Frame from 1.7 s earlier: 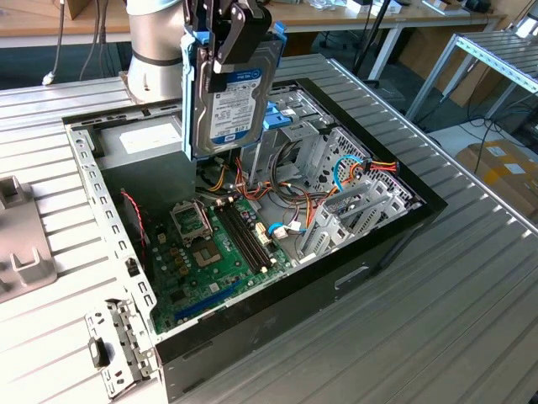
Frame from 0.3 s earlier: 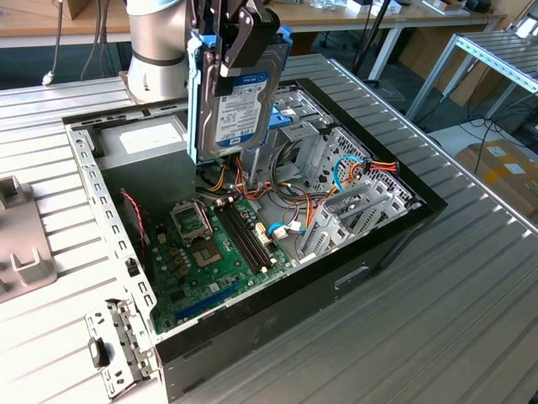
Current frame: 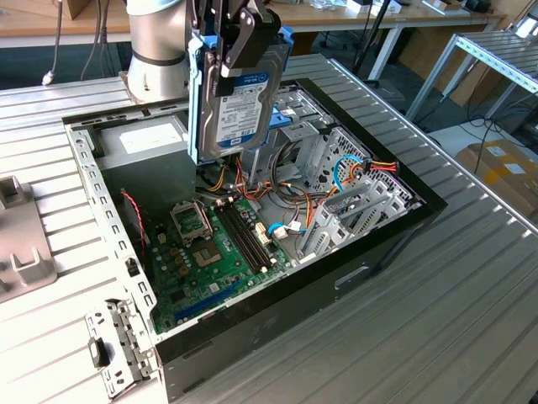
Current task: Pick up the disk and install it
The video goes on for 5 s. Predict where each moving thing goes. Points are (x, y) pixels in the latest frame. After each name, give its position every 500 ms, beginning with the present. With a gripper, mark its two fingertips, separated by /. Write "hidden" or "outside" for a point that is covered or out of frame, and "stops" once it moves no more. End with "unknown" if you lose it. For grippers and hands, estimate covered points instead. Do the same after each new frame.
hard disk in blue caddy: (236, 97) (238, 98) (240, 99) (241, 100) (243, 101) (245, 102) (246, 104) (248, 105) (250, 106) (252, 107) (254, 108)
gripper: (214, 82)/(226, 96) (217, 83)/(228, 97) (218, 84)/(230, 98) (220, 85)/(232, 99) (222, 86)/(234, 100) (223, 87)/(235, 100) (225, 88)/(237, 102) (227, 89)/(239, 103) (229, 90)/(241, 104) (231, 91)/(243, 105) (233, 92)/(245, 106)

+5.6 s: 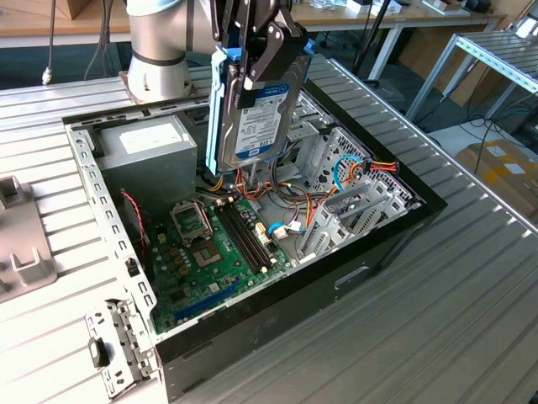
hard disk in blue caddy: (256, 109) (258, 111) (259, 112) (261, 113) (264, 114) (265, 115) (267, 116) (269, 118) (271, 119) (273, 120) (275, 122)
gripper: (235, 93)/(247, 107) (236, 94)/(249, 108) (239, 96)/(251, 110) (241, 97)/(253, 111) (243, 98)/(255, 112) (245, 99)/(257, 113) (247, 100)/(260, 114) (249, 101)/(262, 116) (251, 103)/(264, 117) (253, 104)/(266, 118) (255, 106)/(268, 120)

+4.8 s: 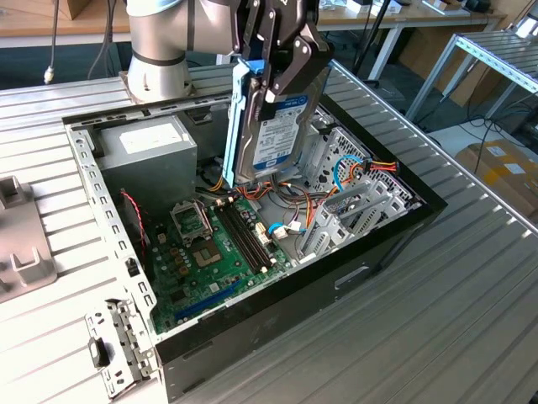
hard disk in blue caddy: (274, 120) (277, 125) (280, 127) (283, 130) (285, 132) (289, 136) (295, 143) (299, 146) (301, 148) (303, 151) (306, 154)
gripper: (254, 105)/(267, 119) (257, 108)/(271, 122) (260, 110)/(274, 125) (263, 113)/(276, 128) (265, 115)/(279, 130) (267, 117)/(281, 132) (273, 123)/(288, 138) (279, 128)/(294, 144) (282, 131)/(297, 147) (284, 133)/(299, 149) (287, 136)/(302, 152)

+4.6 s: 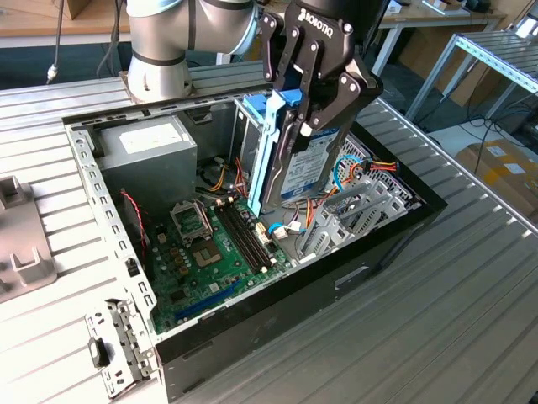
hard disk in blue caddy: (303, 151) (307, 154) (310, 157) (313, 159) (316, 162) (322, 163) (327, 164) (331, 165) (335, 166) (340, 167) (344, 169)
gripper: (284, 133)/(300, 150) (288, 137)/(303, 153) (291, 139)/(306, 156) (294, 142)/(310, 159) (298, 144)/(314, 161) (304, 144)/(320, 161) (309, 146)/(326, 162) (313, 147)/(330, 164) (317, 148)/(334, 165) (321, 149)/(338, 166) (325, 151)/(342, 168)

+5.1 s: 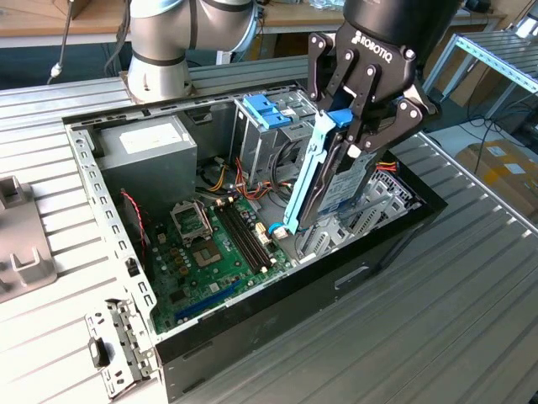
hard disk in blue caddy: (345, 169) (349, 171) (353, 172) (357, 173) (361, 175) (364, 176) (368, 177) (372, 178) (375, 179) (379, 180) (382, 181)
gripper: (326, 151)/(343, 168) (330, 153)/(347, 170) (334, 154)/(351, 172) (338, 156)/(356, 173) (342, 158)/(360, 175) (346, 159)/(364, 176) (350, 160)/(368, 177) (354, 161)/(372, 178) (357, 162)/(375, 179) (360, 162)/(378, 180) (364, 164)/(383, 181)

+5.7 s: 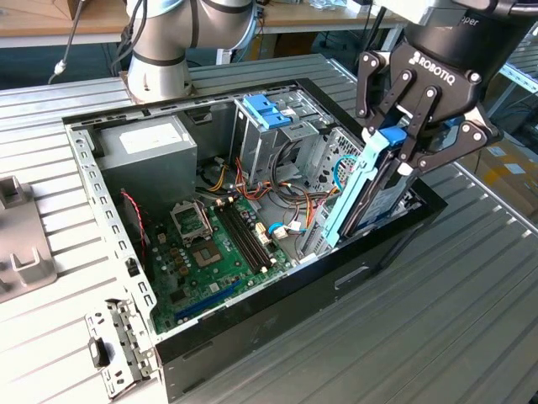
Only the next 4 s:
hard disk in blue caddy: (387, 182) (389, 181) (391, 179) (390, 175) (389, 171) (393, 170) (397, 168) (401, 167) (407, 165)
gripper: (370, 165)/(388, 183) (373, 165)/(392, 182) (375, 163)/(394, 180) (371, 156)/(389, 173) (372, 154)/(390, 172) (376, 153)/(393, 171) (380, 151)/(398, 169) (385, 150)/(402, 167) (390, 148)/(407, 165)

